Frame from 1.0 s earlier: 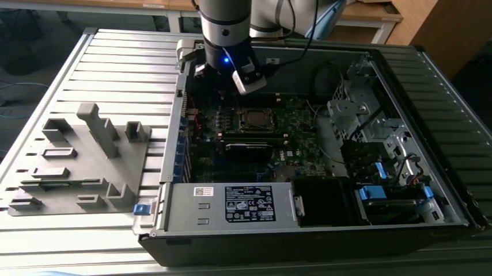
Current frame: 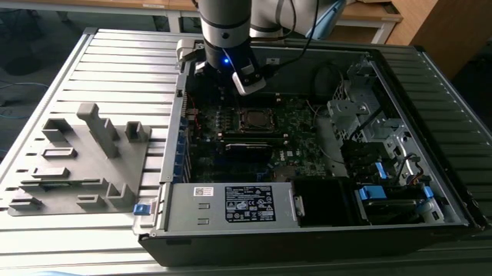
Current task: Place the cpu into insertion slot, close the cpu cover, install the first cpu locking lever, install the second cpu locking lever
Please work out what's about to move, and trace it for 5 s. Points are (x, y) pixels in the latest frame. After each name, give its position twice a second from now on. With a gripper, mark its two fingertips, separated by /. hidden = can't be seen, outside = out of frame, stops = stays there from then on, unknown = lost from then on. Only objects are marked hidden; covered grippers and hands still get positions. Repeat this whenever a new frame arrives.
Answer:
metal CPU locking lever: (236, 96) (236, 96) (236, 96) (236, 96) (236, 96) (238, 97) (242, 98) (246, 99) (250, 101) stops
gripper: (232, 94)/(231, 94) (231, 93)/(231, 93) (231, 93)/(230, 93) (230, 92)/(230, 92) (230, 91)/(230, 91) (231, 90)/(231, 90) (233, 90)/(233, 90) (238, 90)/(238, 90) (244, 90)/(243, 90) (247, 90)/(246, 90) (247, 92)/(247, 92)

